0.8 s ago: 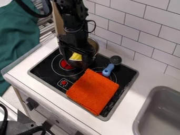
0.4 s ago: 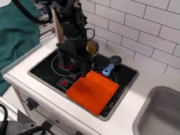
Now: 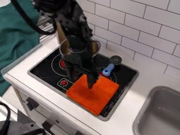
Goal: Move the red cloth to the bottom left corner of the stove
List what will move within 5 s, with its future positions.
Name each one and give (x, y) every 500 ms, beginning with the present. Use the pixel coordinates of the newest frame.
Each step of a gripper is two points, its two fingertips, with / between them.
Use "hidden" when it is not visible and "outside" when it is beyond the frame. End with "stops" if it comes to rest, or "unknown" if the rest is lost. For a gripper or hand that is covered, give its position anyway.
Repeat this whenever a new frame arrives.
orange-red cloth: (93, 91) (93, 91) (93, 91) (93, 91) (93, 91) (92, 90) (91, 89) (79, 84) (67, 78) (56, 73) (51, 71)
yellow corn cob: hidden (80, 53) (80, 53) (80, 53) (80, 53) (80, 53) (80, 53) (78, 52) (76, 51) (75, 50) (74, 49)
steel pot: (79, 52) (79, 52) (79, 52) (79, 52) (79, 52) (79, 52) (79, 52) (78, 50) (76, 49) (74, 48) (74, 47)
black robot gripper: (73, 81)/(90, 88) (81, 85)/(99, 92) (84, 86)/(101, 93) (84, 87)/(101, 94) (84, 87)/(101, 94) (83, 86)/(100, 93) (82, 84)/(99, 92) (70, 80)/(86, 87) (58, 75)/(74, 82) (47, 70)/(63, 76) (42, 66)/(58, 72)

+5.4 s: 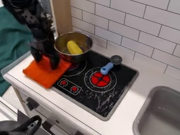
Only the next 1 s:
black robot gripper: (38, 62)/(54, 69) (36, 47)/(53, 57) (38, 45)/(56, 56)

